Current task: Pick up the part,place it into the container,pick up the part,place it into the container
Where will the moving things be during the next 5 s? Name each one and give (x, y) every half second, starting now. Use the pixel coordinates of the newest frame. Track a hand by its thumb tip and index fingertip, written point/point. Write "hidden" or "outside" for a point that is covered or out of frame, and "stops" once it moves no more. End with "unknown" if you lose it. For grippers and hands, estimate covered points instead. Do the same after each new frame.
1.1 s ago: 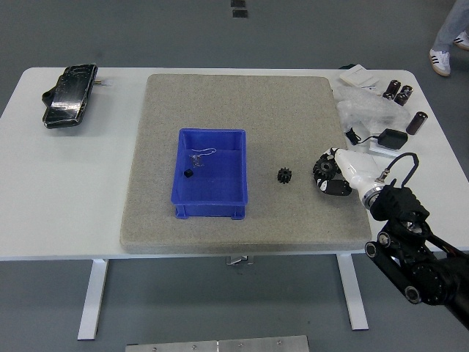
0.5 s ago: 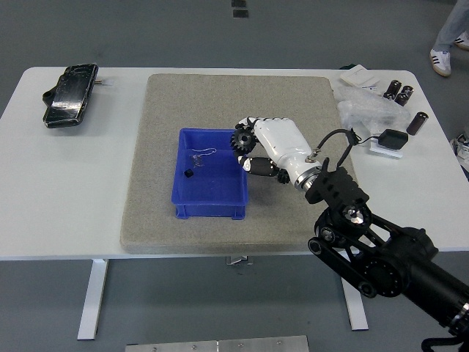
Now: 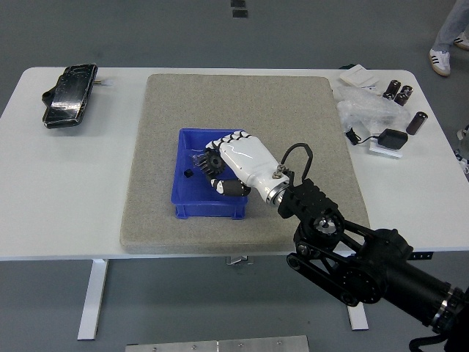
large black gear: (213, 162) (231, 175) stops
small black gear: (284, 175) hidden (284, 175) (284, 175) (285, 175) (268, 154) (235, 154) (206, 175) (208, 185) stops
white and black robot hand: (210, 178)/(207, 149) (205, 172)/(211, 133) (267, 156)/(278, 123) (277, 179)/(282, 156) (284, 180)/(282, 166) (269, 160)/(264, 145) (236, 164)/(236, 131) (210, 181)/(222, 126) (242, 151)/(262, 107) (324, 133)/(335, 111) (384, 137)/(379, 113)

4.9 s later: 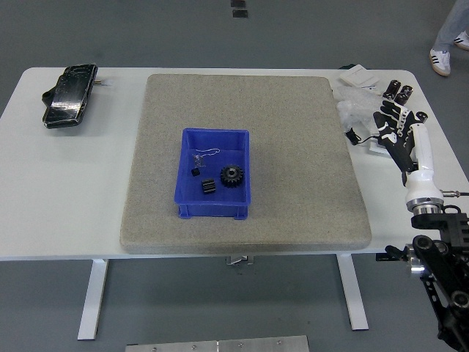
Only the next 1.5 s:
white and black robot hand: (379, 139)/(374, 114) (404, 133)/(398, 109) (414, 130)/(409, 105) (421, 130)/(416, 104)

